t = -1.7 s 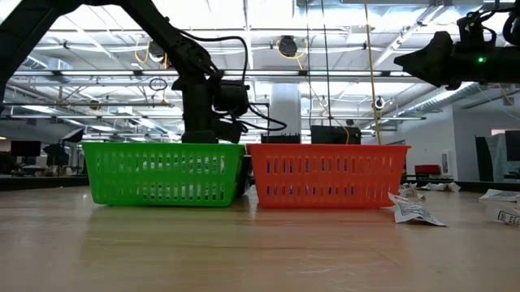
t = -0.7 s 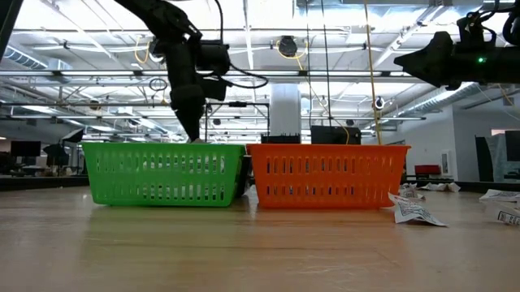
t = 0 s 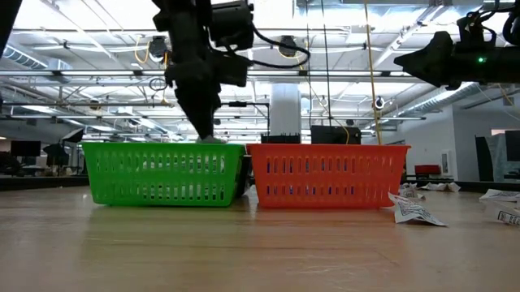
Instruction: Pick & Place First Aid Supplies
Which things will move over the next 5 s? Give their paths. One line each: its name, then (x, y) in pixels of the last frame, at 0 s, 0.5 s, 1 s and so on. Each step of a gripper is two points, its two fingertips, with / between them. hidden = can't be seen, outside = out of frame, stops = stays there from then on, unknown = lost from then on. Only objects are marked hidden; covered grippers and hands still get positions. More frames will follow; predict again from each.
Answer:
white and green first aid packet: (210, 143) (210, 160) (208, 169) stops
robot's left gripper: (212, 143)/(212, 143) (215, 160)/(215, 160) (222, 122)/(224, 114) (189, 81)/(186, 74) (154, 73)/(149, 63) (142, 59)/(136, 46) (138, 81)/(137, 71) (138, 93)/(137, 82) stops

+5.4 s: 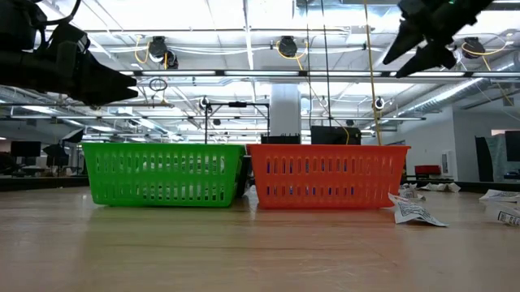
robot's right gripper: (382, 56)/(394, 68) (373, 52)/(385, 70) (423, 92)/(439, 100) (442, 82)/(454, 90) (492, 37)/(486, 58) outside/(518, 59) outside outside outside outside (509, 42)/(509, 42)

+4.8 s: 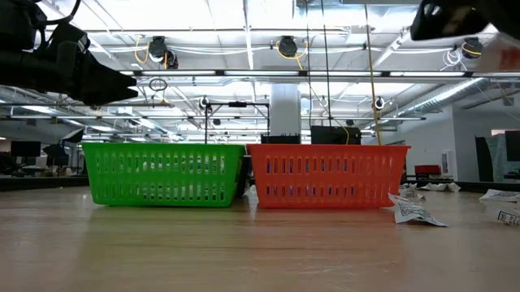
white and red first aid packet: (508, 55) (412, 80) (327, 109) (303, 154) (303, 188) (303, 193) stops
robot's right gripper: outside (419, 69)/(419, 69) (328, 108)/(328, 108) (304, 153)/(304, 153) (307, 152)/(306, 155) (333, 118)/(310, 123) (364, 94)/(328, 97) (423, 72)/(370, 73) (439, 171)/(386, 167) (431, 209)/(384, 202) (406, 209)/(395, 207)

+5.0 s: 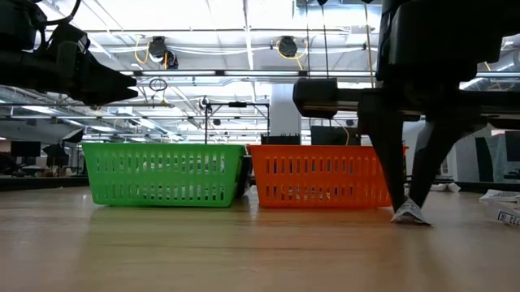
white and red first aid packet: (410, 213) (393, 165) (371, 119) (342, 92) (336, 121) (331, 151) (327, 176) (327, 187) stops
robot's right gripper: (406, 209)/(395, 207) (412, 175)/(412, 175) (369, 115)/(369, 115) (334, 96)/(334, 96) (304, 119)/(304, 119) (307, 165)/(307, 165) (305, 171)/(306, 172) (314, 138)/(329, 148) (357, 132)/(378, 138) (433, 114)/(458, 124) (511, 131)/outside

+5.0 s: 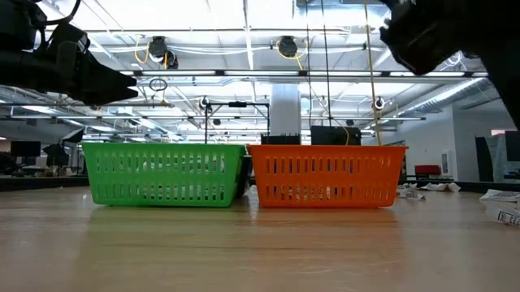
white and red first aid packet: (509, 214) (509, 214) (509, 213) (505, 207) (508, 151) (498, 116) (375, 109) (317, 111) (317, 154) (318, 187) (318, 187)
robot's right gripper: (511, 131)/outside outside outside outside outside outside (387, 112)/(387, 112) (325, 115)/(325, 115) (327, 169)/(327, 169) (325, 171)/(321, 170) (318, 133)/(325, 135)

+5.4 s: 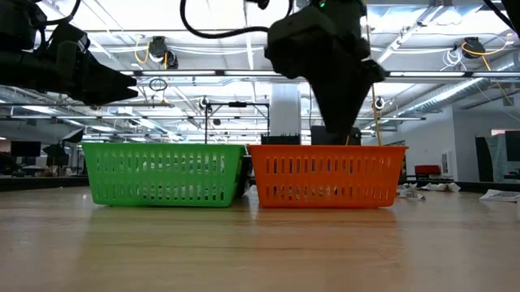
white first aid packet: hidden hidden hidden hidden hidden hidden (512, 142) (492, 113) (401, 99) (342, 115) (314, 148)
robot's right gripper: (335, 132)/(345, 133) (380, 121)/(390, 122) (466, 117)/(474, 119) outside outside outside outside (490, 113)/(490, 113) (395, 101)/(395, 101) (335, 106)/(335, 106) (327, 154)/(327, 154)

